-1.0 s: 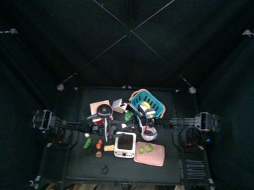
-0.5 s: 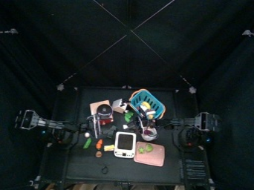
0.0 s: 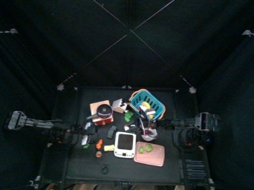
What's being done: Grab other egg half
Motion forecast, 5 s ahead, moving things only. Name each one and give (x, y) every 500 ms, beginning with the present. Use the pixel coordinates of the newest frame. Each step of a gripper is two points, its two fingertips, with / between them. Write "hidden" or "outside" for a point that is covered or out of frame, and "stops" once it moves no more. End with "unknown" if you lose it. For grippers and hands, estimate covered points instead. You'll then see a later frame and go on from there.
robot's left gripper: (99, 135)/(96, 144) (92, 133)/(91, 142) (91, 130)/(91, 139) (90, 131)/(90, 139) (89, 129)/(90, 138) (89, 131)/(89, 140) (89, 129)/(90, 137) stops

